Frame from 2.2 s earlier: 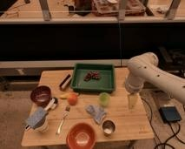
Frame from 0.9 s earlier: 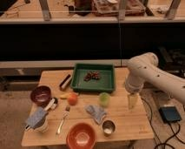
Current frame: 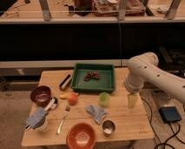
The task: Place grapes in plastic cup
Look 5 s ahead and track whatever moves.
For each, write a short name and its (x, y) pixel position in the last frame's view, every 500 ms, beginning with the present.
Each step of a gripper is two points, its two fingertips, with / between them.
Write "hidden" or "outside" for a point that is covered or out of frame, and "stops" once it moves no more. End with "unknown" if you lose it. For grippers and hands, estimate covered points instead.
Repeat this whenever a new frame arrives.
bunch of red grapes: (92, 76) (92, 76) (92, 76) (92, 76) (92, 76) (92, 76) (92, 76) (92, 77) (93, 76) (98, 74) (102, 73)
robot's right gripper: (130, 105)/(123, 87) (124, 91)/(116, 73) (109, 74)/(101, 59) (107, 72)/(99, 57) (102, 74)/(94, 60) (97, 78)/(89, 65) (93, 79)/(86, 67) (91, 78)/(88, 73) (91, 75)/(90, 74) (96, 72)/(96, 71) (101, 70)/(101, 69)

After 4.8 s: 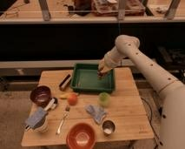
bunch of red grapes: (102, 73) (102, 73) (100, 73) (96, 76) (96, 79) (107, 85) (115, 90) (114, 91) (112, 96) (109, 96) (106, 97)
robot's right gripper: (101, 70)/(100, 69) (101, 70)/(101, 68) (101, 69)/(100, 68) (92, 70)/(92, 69) (92, 74)/(92, 73) (109, 80)/(109, 79) (114, 84)/(114, 83) (114, 86)/(113, 85) (110, 90)/(110, 89) (108, 89)/(107, 88) (105, 90)/(104, 89)

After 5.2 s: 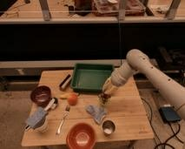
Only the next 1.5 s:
bunch of red grapes: (104, 97) (105, 98) (106, 100) (107, 101)
robot's right gripper: (105, 91)/(104, 90) (106, 93)/(106, 92) (108, 99)/(105, 91) (110, 102)/(103, 87)

